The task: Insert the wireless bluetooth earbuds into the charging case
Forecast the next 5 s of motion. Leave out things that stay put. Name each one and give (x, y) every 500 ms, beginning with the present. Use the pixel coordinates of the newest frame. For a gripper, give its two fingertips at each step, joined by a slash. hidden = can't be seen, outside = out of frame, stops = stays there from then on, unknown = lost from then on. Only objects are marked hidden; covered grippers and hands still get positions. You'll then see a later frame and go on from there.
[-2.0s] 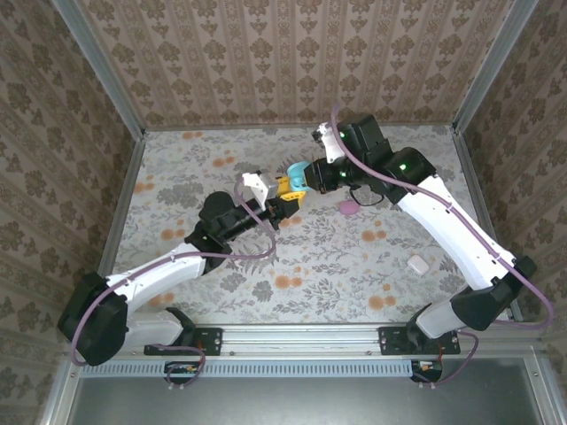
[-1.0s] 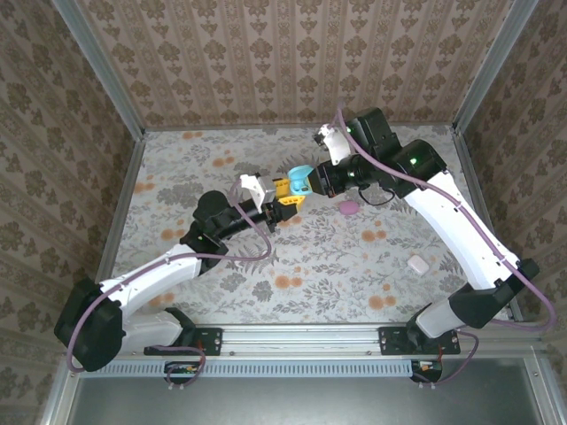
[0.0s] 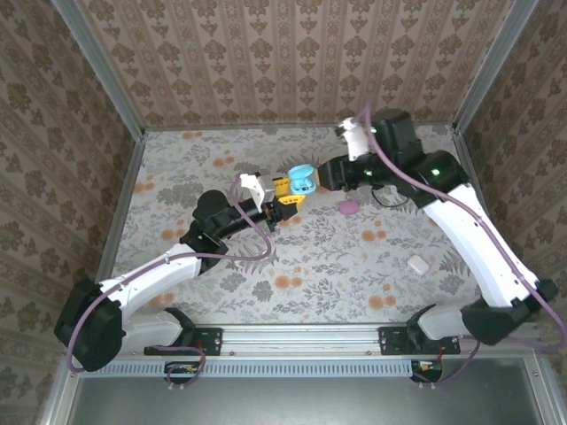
blue charging case: (302, 180) (287, 177) (274, 179) (271, 181) (271, 181) (270, 181) (270, 181) (274, 181) (284, 180) (294, 180) (295, 182)
blue earbud: (307, 186) (293, 183) (281, 185) (278, 187) (278, 187) (277, 187) (277, 187) (281, 187) (291, 186) (300, 186) hidden
robot's left gripper: (298, 186)/(303, 195) (285, 182)/(291, 191) (267, 185)/(274, 194) (267, 187)/(274, 196) (267, 187)/(274, 196) (266, 187)/(273, 195) (266, 187)/(274, 195) (268, 187)/(276, 195) (281, 188)/(287, 196) (291, 186)/(297, 194) (292, 187)/(298, 195)
robot's right gripper: (317, 174)/(328, 170) (320, 174)/(329, 176) (271, 207)/(280, 207) (271, 214)/(280, 213) (272, 215)/(281, 214) (274, 217)/(282, 215) (278, 216)/(284, 215) (289, 212)/(295, 212) (322, 178)/(328, 179) (312, 173)/(317, 174) (292, 180)/(298, 180)

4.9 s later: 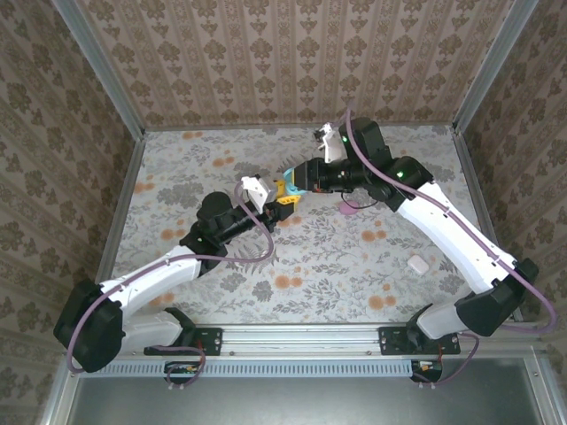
robot's right gripper: (292, 178)/(297, 179) (290, 184)/(295, 185) (287, 186)/(293, 186) (287, 186)/(294, 185) (286, 185)/(294, 184) (288, 185)/(296, 184) (291, 183)/(299, 182) (319, 158)/(329, 158) (302, 153)/(313, 154) (305, 177)/(316, 178) (305, 168)/(312, 178)

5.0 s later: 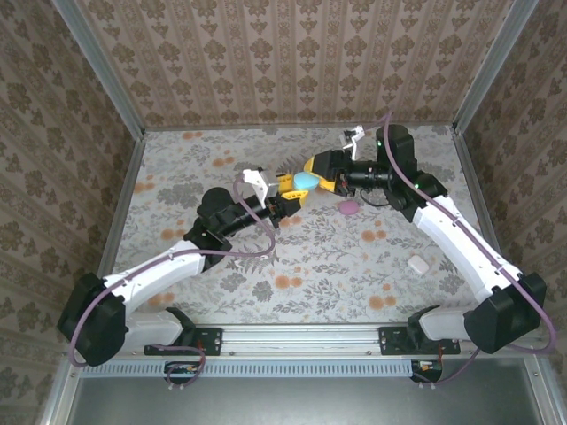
blue charging case: (306, 182) (302, 176) (301, 176) (305, 177) (309, 178) (319, 191) (331, 210) (332, 221) (339, 229) (349, 235) (351, 234)
robot's left gripper: (301, 182)/(306, 191) (299, 177)/(305, 185) (299, 177)/(305, 185) (301, 181)/(307, 189) (302, 182)/(308, 191) (298, 178)/(308, 192) (278, 172)/(294, 188) (275, 175)/(291, 191) stops
robot's right gripper: (305, 168)/(312, 178) (302, 170)/(305, 179) (302, 171)/(304, 176) (307, 174)/(309, 180) (309, 174)/(310, 180) (323, 163)/(324, 168) (330, 212)/(335, 217) (332, 220)/(337, 225) (337, 222)/(345, 227) (345, 228)/(356, 235) (372, 221)/(386, 231)

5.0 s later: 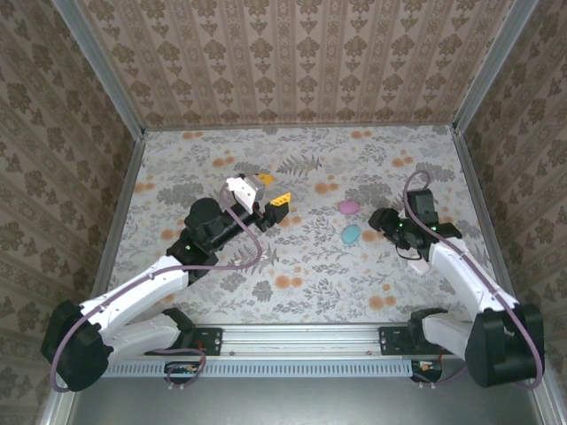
white charging case: (418, 265) (418, 265) (415, 264) (384, 258) (371, 261) hidden hidden hidden hidden hidden hidden
robot's left gripper: (273, 178)/(289, 194) (268, 181)/(285, 197) (260, 179)/(278, 194) (262, 180)/(280, 195) (266, 183)/(283, 198) (266, 182)/(283, 197) (267, 182)/(284, 197) (268, 180)/(285, 194) (269, 178)/(286, 191) (280, 181)/(295, 186) (300, 198)/(309, 201)
robot's right gripper: (372, 221)/(386, 232) (416, 244)/(429, 263) (413, 250)/(426, 266) (379, 249)/(393, 261) (364, 250)/(381, 260) (360, 247)/(378, 255) (356, 263)/(374, 268) (354, 270)/(372, 272) (355, 268)/(369, 269) (332, 231)/(344, 227) (319, 222)/(328, 211)

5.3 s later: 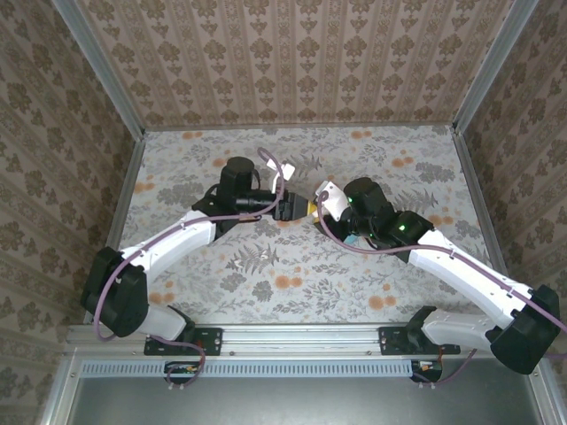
robot's left gripper: (309, 204)/(315, 207) (315, 208)/(320, 212) (317, 208)/(319, 209) (301, 190)/(303, 193) (299, 183)/(302, 188) (294, 174)/(299, 180) stops
robot's right gripper: (317, 219)/(326, 207) (315, 217)/(324, 206) (315, 216)/(324, 205) (320, 204)/(340, 190) (313, 157)/(318, 172) (298, 158)/(298, 176) (295, 162)/(295, 176) (296, 163)/(296, 175) (296, 165)/(297, 177) (297, 166)/(300, 180) (312, 166)/(324, 172)

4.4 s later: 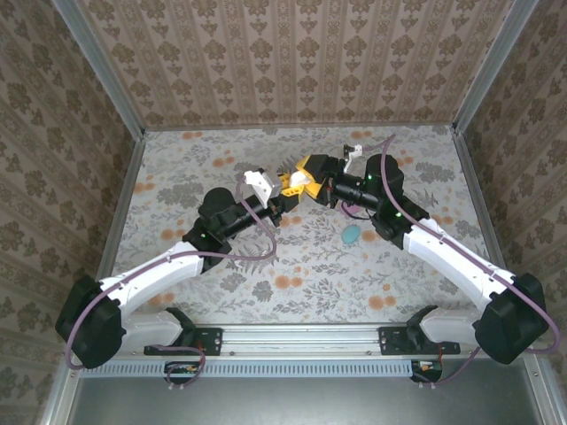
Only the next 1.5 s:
robot's right gripper: (297, 166)/(299, 179) (311, 165)/(322, 174) (307, 180)/(322, 182) (304, 172)/(318, 175)

